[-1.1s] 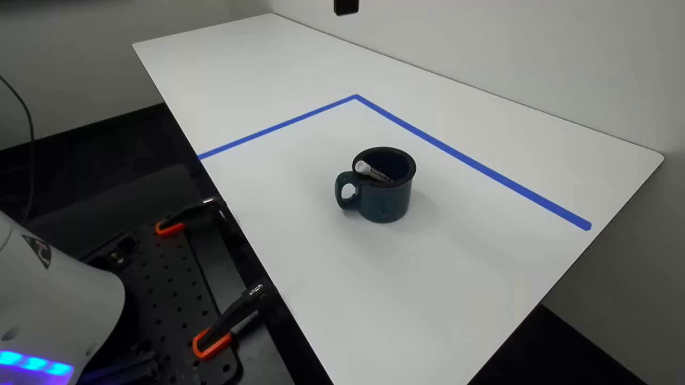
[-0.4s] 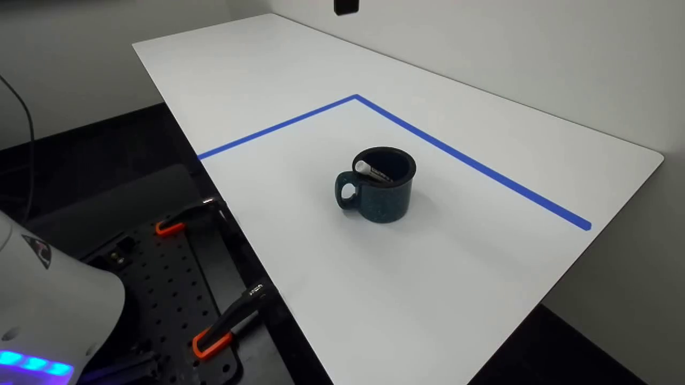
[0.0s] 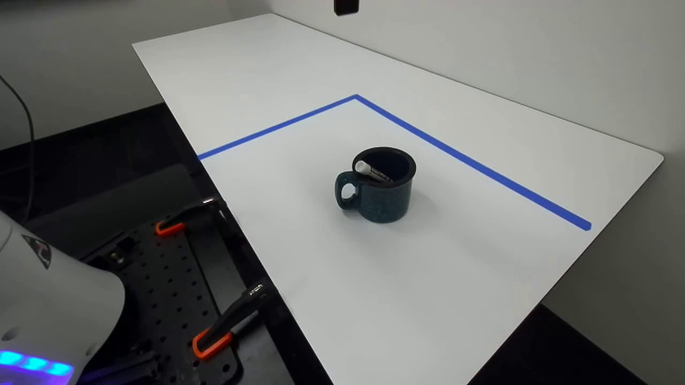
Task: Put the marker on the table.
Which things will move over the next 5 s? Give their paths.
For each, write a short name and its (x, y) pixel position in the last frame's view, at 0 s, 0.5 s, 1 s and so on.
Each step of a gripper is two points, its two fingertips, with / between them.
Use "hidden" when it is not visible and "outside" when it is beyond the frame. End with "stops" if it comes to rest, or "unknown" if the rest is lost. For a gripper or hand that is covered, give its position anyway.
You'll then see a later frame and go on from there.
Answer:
gripper: (349, 10)/outside (351, 12)/outside (381, 49)/(356, 17) (383, 106)/(365, 72) (378, 149)/(360, 112) (385, 167)/(365, 131) (390, 177)/(371, 142) (390, 178)/(375, 151) (383, 178)/(370, 152) (374, 178)/(362, 156) (369, 176)/(362, 162)

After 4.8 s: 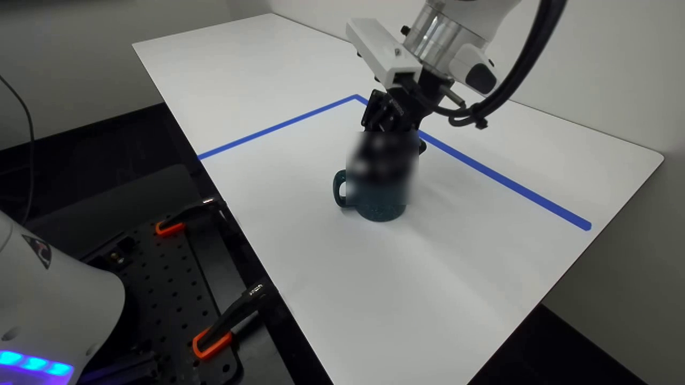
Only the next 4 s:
white marker with orange-brown cap: (380, 179) (379, 176) (378, 148) (377, 120) (375, 101) (394, 128) (400, 153) (405, 158) (406, 158)
gripper: (372, 178)/(362, 157) (367, 174)/(363, 166) (367, 168)/(363, 161) (366, 117)/(363, 110) (362, 94)/(360, 89) (382, 123)/(382, 118) (384, 149)/(384, 145) (385, 163)/(386, 158) (393, 161)/(396, 145)

